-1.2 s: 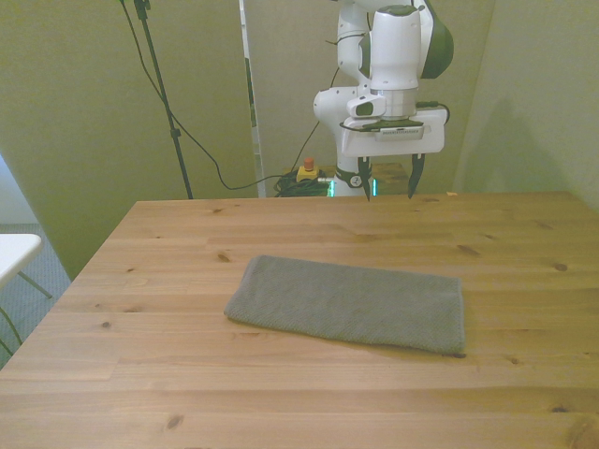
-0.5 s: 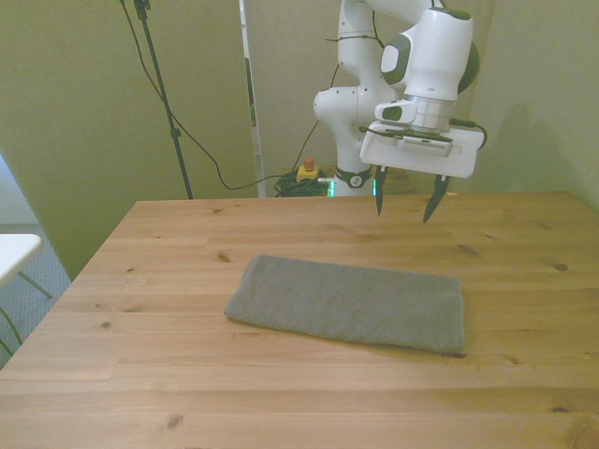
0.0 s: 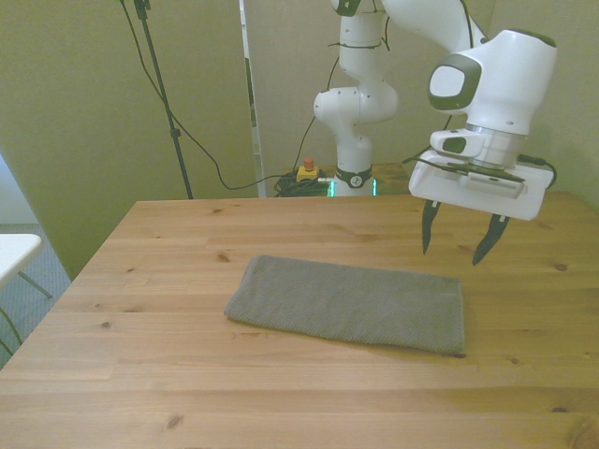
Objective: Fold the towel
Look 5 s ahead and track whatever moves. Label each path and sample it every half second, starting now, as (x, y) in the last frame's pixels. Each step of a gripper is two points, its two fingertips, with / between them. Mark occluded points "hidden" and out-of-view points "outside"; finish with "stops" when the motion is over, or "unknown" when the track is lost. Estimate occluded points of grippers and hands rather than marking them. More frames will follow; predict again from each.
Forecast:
gray towel: (352, 303) (352, 303) (352, 303) (352, 303) (352, 303) (351, 302) (348, 300) (340, 294) (323, 285) (305, 283) (291, 284)
gripper: (425, 249)/(471, 260) (449, 290)/(497, 305) (449, 291)/(495, 309) (428, 293)/(471, 313) (415, 294)/(457, 315) (411, 295)/(440, 310) (419, 291)/(423, 294) (404, 273)/(406, 274) (365, 236)/(367, 236) (309, 237)/(310, 237) (272, 235)/(274, 236)

